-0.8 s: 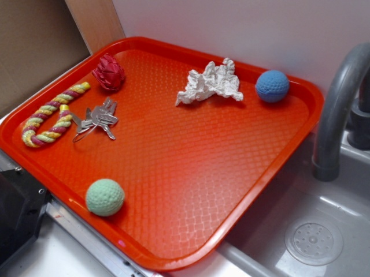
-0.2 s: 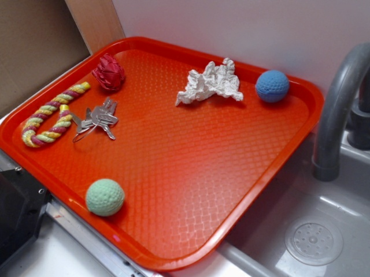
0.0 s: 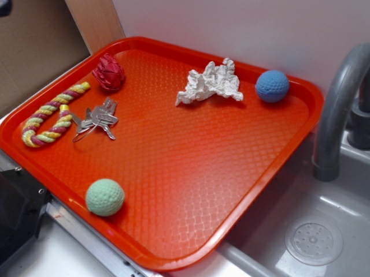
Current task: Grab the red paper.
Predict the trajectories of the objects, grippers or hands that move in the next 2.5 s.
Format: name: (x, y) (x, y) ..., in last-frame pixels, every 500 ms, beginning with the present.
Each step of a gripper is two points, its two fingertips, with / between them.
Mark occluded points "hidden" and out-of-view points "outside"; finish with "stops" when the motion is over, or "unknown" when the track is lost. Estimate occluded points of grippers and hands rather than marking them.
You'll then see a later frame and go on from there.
robot's right gripper: outside/(1, 7) (26, 38)/(66, 17) (73, 52)/(106, 31) (96, 73)/(128, 58) (99, 80)/(132, 68) (101, 82)/(128, 72)

